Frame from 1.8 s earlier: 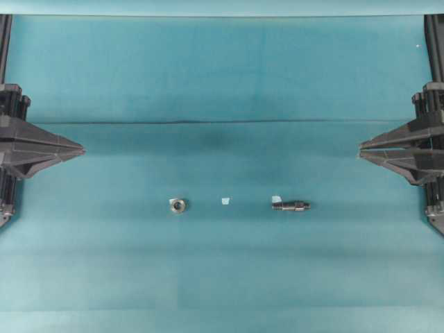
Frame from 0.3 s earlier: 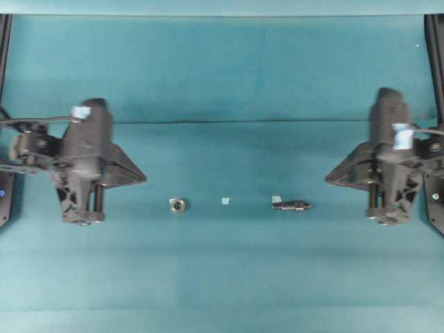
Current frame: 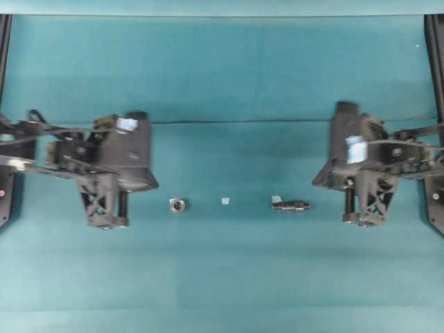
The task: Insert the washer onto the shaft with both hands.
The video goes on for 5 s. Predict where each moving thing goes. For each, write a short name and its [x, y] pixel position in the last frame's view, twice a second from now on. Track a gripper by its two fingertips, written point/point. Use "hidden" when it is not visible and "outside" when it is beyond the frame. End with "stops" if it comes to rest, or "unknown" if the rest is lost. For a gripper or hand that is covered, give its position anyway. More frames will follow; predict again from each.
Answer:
robot's left gripper: [160, 183]/[160, 184] [166, 191]/[166, 192] [175, 191]/[174, 204] [172, 182]/[170, 220] [178, 186]/[178, 222] [180, 188]/[181, 223] [181, 187]/[182, 221] stops
robot's right gripper: [317, 180]/[317, 180] [303, 187]/[303, 187] [298, 192]/[298, 188] [294, 214]/[291, 167] [296, 218]/[293, 173] [301, 224]/[298, 179] [297, 227]/[295, 183] [297, 228]/[295, 184] [294, 230]/[293, 187] [295, 231]/[294, 187] [296, 226]/[295, 183]

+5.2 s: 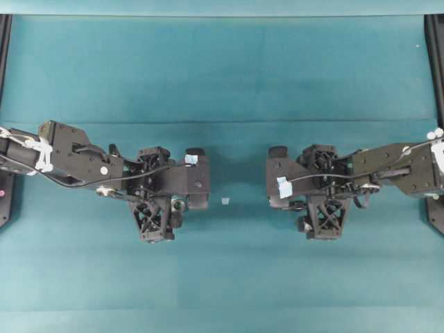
silver metal washer: [178, 206] [178, 206] [178, 206] [178, 206] [178, 206] [178, 206] [175, 206] [175, 203] [182, 199] [193, 198] [208, 201]
dark metal shaft: [291, 206] [291, 206] [291, 206] [291, 207] [291, 207] [291, 207] [288, 207] [279, 207] [271, 208] [268, 210] [262, 211]
robot's left gripper: [183, 188]/[185, 223] [183, 189]/[185, 223] [183, 193]/[184, 219] [184, 200]/[184, 216] [183, 200]/[183, 216] [183, 200]/[183, 216] [182, 201]/[182, 216] [183, 196]/[182, 212] [189, 188]/[188, 206] [196, 186]/[195, 204] [211, 190]/[210, 209]
robot's right gripper: [297, 224]/[295, 180] [299, 222]/[297, 179] [298, 216]/[296, 186] [296, 207]/[295, 193] [297, 210]/[297, 206] [296, 210]/[296, 206] [296, 210]/[295, 206] [282, 206]/[282, 203] [273, 210]/[273, 206] [273, 212]/[273, 208] [268, 215]/[268, 211]

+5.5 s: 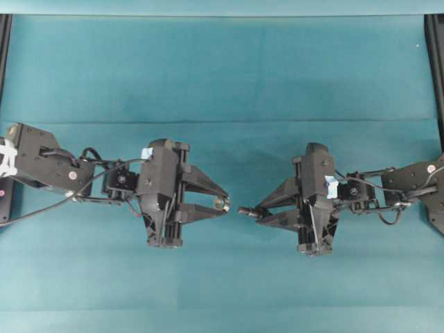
silver metal washer: [222, 204] [226, 208] [231, 212] [237, 213] [243, 214] [244, 214] [246, 215] [248, 215] [248, 216] [246, 215] [245, 215]
dark metal shaft: [256, 213] [254, 214] [248, 214] stops
robot's left gripper: [227, 195]/[226, 213] [231, 199]/[230, 217] [235, 202]/[234, 220] [239, 204]/[238, 221] [245, 205]/[244, 223] [247, 206]/[246, 223] [248, 206]/[247, 224] [252, 206]/[251, 224] [252, 204]/[252, 228] [253, 194]/[252, 239] [214, 187]/[211, 233]
robot's right gripper: [261, 216]/[260, 212] [258, 216]/[258, 212] [253, 216]/[253, 212] stops

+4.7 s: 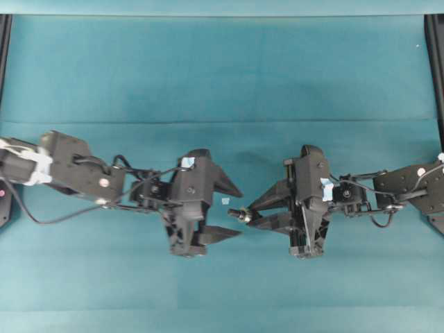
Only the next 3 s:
robot's left gripper: [243, 193]/[241, 238] [201, 181]/[197, 229] [174, 176]/[169, 225] stops

